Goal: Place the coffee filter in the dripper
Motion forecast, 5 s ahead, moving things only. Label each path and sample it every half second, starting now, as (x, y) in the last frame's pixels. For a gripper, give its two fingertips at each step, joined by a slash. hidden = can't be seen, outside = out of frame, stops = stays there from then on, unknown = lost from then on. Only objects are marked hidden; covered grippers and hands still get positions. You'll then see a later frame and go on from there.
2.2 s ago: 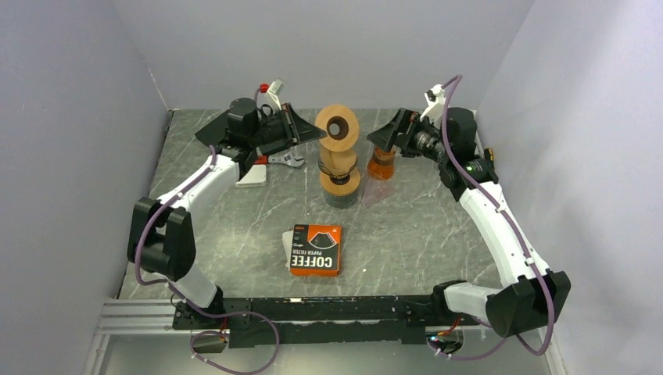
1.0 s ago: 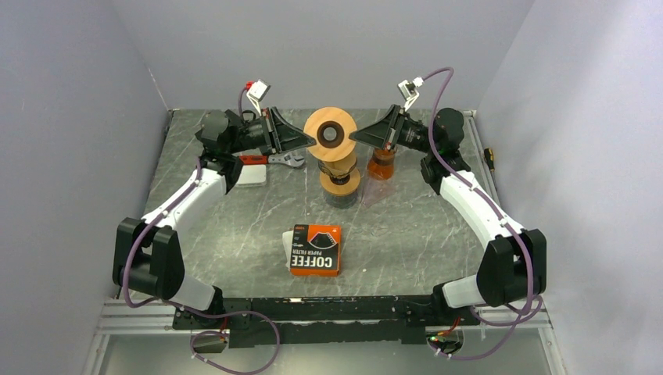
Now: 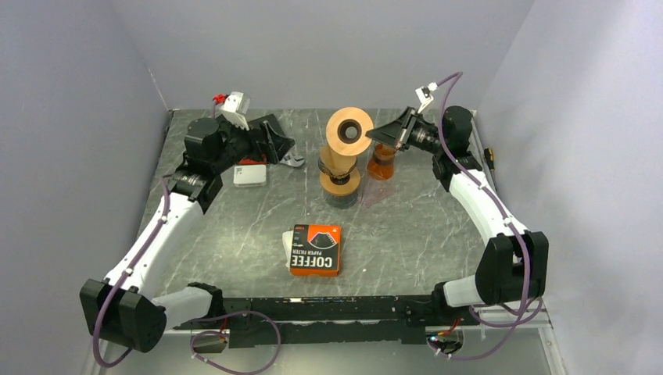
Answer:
wooden dripper ring: (349, 132) (378, 127) (384, 139) (384, 142) stops
robot's left gripper: (269, 134)/(293, 141) (253, 151)/(280, 153) (253, 157)/(280, 158) (253, 162)/(280, 163) stops
robot's right gripper: (368, 133)/(368, 133) (395, 128)/(396, 129) (398, 143)/(398, 144) (398, 146)/(398, 147) (398, 147)/(399, 151) (399, 142)/(406, 159) (387, 156)/(403, 167) (374, 176)/(390, 183) (372, 185)/(381, 188) (373, 188)/(373, 188) (381, 185)/(381, 186)

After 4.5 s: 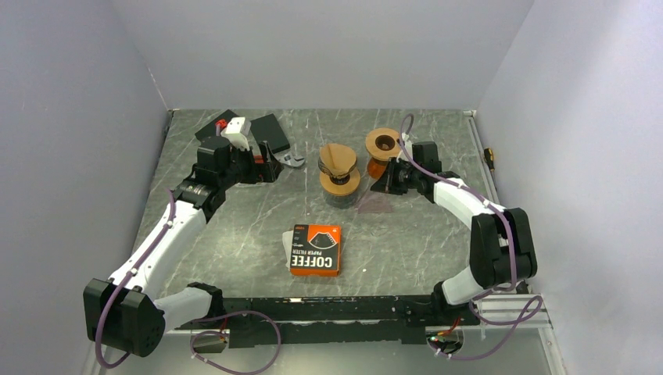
clear pink dripper cone: (376, 200) (388, 196) (401, 176) (399, 155) (396, 136) (393, 129) stops
robot's left gripper: (256, 165)/(282, 166) (257, 166)/(283, 166) (258, 170)/(284, 168) (254, 174)/(281, 171) (253, 177)/(280, 174) (253, 179)/(280, 176) (254, 179)/(281, 176) (254, 180)/(281, 177) (257, 170)/(284, 167) (277, 138)/(301, 134) (332, 130)/(353, 131)
robot's right gripper: (373, 188)/(373, 188) (382, 184)/(382, 184) (394, 161)/(395, 161) (397, 122)/(398, 122) (388, 119)/(388, 119) (389, 121)/(389, 121) (384, 122)/(384, 122) (373, 129)/(379, 127) (357, 131)/(382, 124) (376, 119)/(403, 120) (408, 119)/(432, 128)

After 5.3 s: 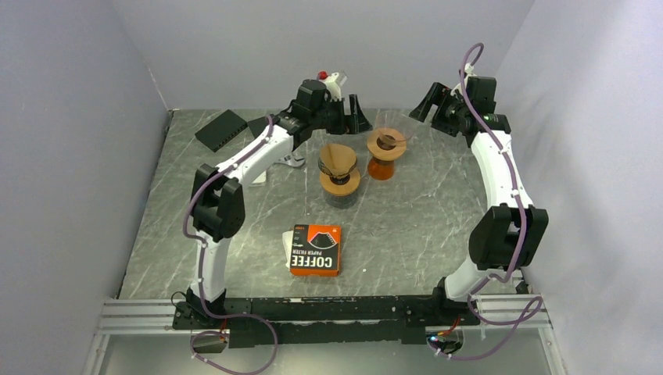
white paper coffee filter: (297, 250) (297, 250) (297, 250) (297, 250) (297, 250) (297, 250) (297, 250) (297, 250) (297, 250) (294, 249) (285, 239)
robot's left gripper: (352, 127)/(371, 127) (363, 122)/(379, 120) (367, 124)/(378, 123) (365, 125)/(379, 124) (343, 109)/(365, 113) (266, 133)/(294, 132) (262, 216)/(283, 209) (274, 238)/(289, 230) (280, 239)/(290, 233) (285, 234)/(285, 234) (269, 227)/(269, 227)
robot's right gripper: (411, 114)/(432, 124) (407, 121)/(423, 129) (407, 124)/(417, 130) (405, 125)/(414, 130) (407, 109)/(424, 117) (397, 120)/(416, 127) stops

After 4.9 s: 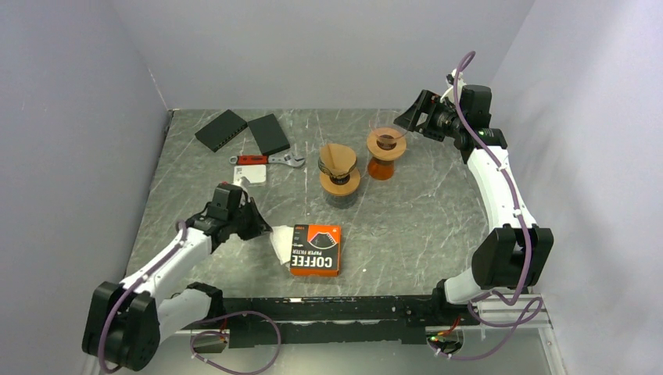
white paper coffee filter: (286, 243) (279, 203) (284, 177) (310, 178) (319, 174) (319, 172) (320, 152) (364, 111) (388, 110) (396, 113) (394, 115)
robot's left gripper: (271, 229)/(271, 229) (251, 196)/(251, 196) (279, 162)/(279, 162) (298, 169)/(298, 169) (302, 164)/(302, 164) (302, 162)/(302, 162) (295, 133)/(305, 164) (283, 113)/(305, 127) (311, 105)/(336, 107) (342, 107)/(368, 109) (359, 105)/(385, 108)
robot's right gripper: (396, 121)/(415, 128) (388, 121)/(410, 127) (377, 120)/(397, 119) (348, 144)/(357, 130) (333, 166)/(337, 149) (330, 170)/(332, 156) (329, 157)/(329, 156) (368, 119)/(368, 119) (396, 114)/(396, 114) (401, 121)/(402, 121) (400, 120)/(401, 120)

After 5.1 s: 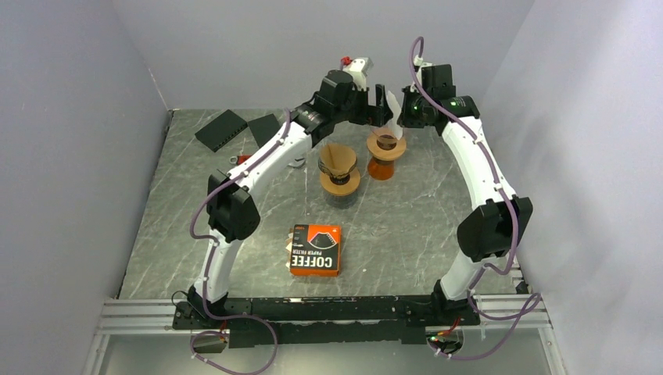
robot's left gripper: (365, 110)/(391, 114) (363, 108)/(389, 115) (368, 111)/(393, 119) (364, 109)/(387, 116) (369, 111)/(386, 117) (375, 117)/(379, 119) (376, 121)/(376, 121) (377, 114)/(377, 114) (368, 112)/(382, 118) (363, 110)/(385, 121) (365, 119)/(381, 127)
robot's right gripper: (399, 122)/(400, 122) (397, 125)/(398, 125) (394, 125)/(396, 125) (394, 125)/(396, 125) (387, 124)/(404, 125) (384, 119)/(406, 121) (384, 113)/(407, 113) (388, 118)/(409, 118) (390, 120)/(409, 121) (392, 126)/(410, 127) (394, 130)/(409, 131)

